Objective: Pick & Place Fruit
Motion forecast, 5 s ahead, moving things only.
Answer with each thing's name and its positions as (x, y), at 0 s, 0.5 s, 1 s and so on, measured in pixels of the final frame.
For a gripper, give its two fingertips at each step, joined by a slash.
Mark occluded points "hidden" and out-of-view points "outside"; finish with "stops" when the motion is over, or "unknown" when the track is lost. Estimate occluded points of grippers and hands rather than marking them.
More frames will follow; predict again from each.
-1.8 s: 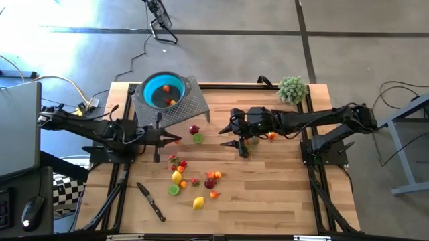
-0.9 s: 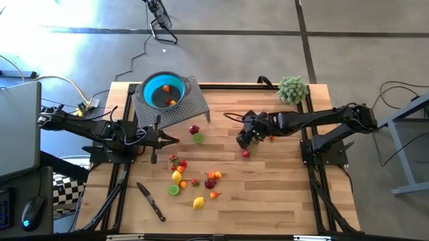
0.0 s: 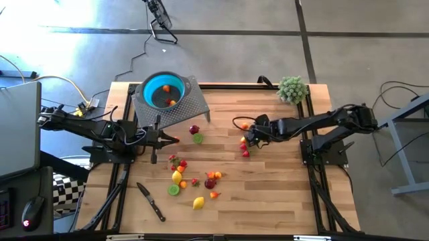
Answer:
robot's right gripper: (253, 135)/(261, 132) (251, 137)/(259, 134) (250, 138)/(257, 134) (246, 137)/(253, 133) (246, 137)/(253, 132) (245, 135)/(251, 130) (244, 136)/(250, 131) (253, 138)/(260, 133) (254, 136)/(261, 131) (248, 137)/(258, 131) (245, 141)/(255, 135)

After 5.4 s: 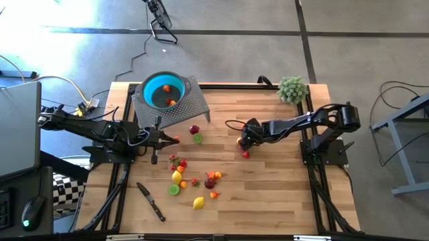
brown whole kiwi: hidden hidden (241, 121) (236, 109) stops
robot's right gripper: (246, 139)/(253, 135) (243, 136)/(250, 132) (234, 123)/(239, 117) (230, 113)/(233, 105) stops

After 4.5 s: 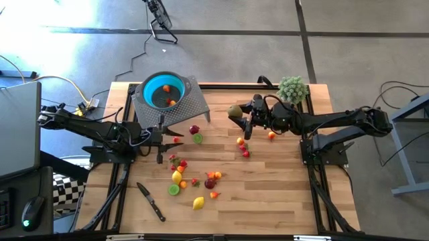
brown whole kiwi: (235, 112) (235, 111) (235, 111) (232, 113) (229, 116) (225, 119) (222, 125) (219, 131) stops
robot's left gripper: (184, 136)/(184, 143) (184, 135)/(184, 142) (184, 134)/(184, 141) (186, 132)/(186, 139) (188, 123)/(191, 140) (195, 120)/(198, 139) (200, 119)/(205, 140) (206, 124)/(208, 146) (215, 123)/(217, 145) (224, 124)/(227, 146) (224, 124)/(227, 145)
robot's right gripper: (229, 116)/(232, 107) (229, 116)/(232, 107) (229, 116)/(232, 107) (229, 116)/(232, 107) (228, 118)/(231, 110) (220, 125)/(220, 116) (217, 136)/(215, 126) (214, 139)/(213, 127) (214, 139)/(213, 127) (214, 139)/(213, 127) (213, 135)/(213, 124)

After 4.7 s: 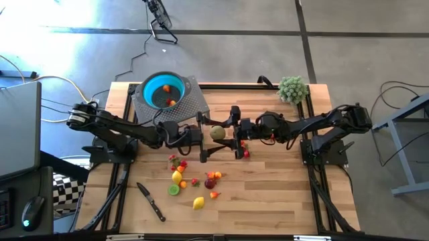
robot's left gripper: (224, 124)/(227, 146) (224, 124)/(227, 144) (224, 124)/(227, 141) (224, 126)/(226, 138) stops

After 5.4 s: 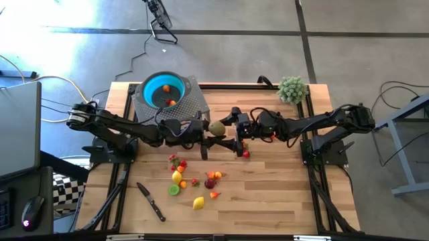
brown whole kiwi: (217, 129) (217, 129) (213, 124) (198, 96) (172, 82) (156, 82) (157, 83) (159, 84) (160, 84) (165, 92) hidden
robot's left gripper: (224, 127)/(226, 135) (224, 127)/(226, 136) (220, 119)/(222, 127) (201, 93)/(206, 99) (172, 81)/(179, 85) (155, 83)/(163, 86) (157, 84)/(164, 86) (158, 84)/(165, 87) (158, 84)/(166, 87) (158, 82)/(170, 88) (160, 83)/(172, 89)
robot's right gripper: (215, 141)/(214, 125) (221, 137)/(221, 119) (234, 134)/(236, 117) stops

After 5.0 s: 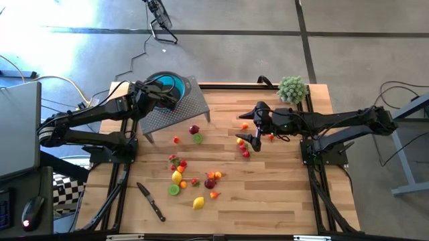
robot's left gripper: (160, 83)/(172, 89) (167, 90)/(175, 98) (176, 111)/(179, 117) (179, 126)/(180, 132) (179, 136)/(180, 142) (178, 142)/(181, 147) (181, 157)/(181, 157) (179, 157)/(179, 157) (172, 159)/(172, 159) (172, 154)/(172, 154) (171, 151)/(174, 152)

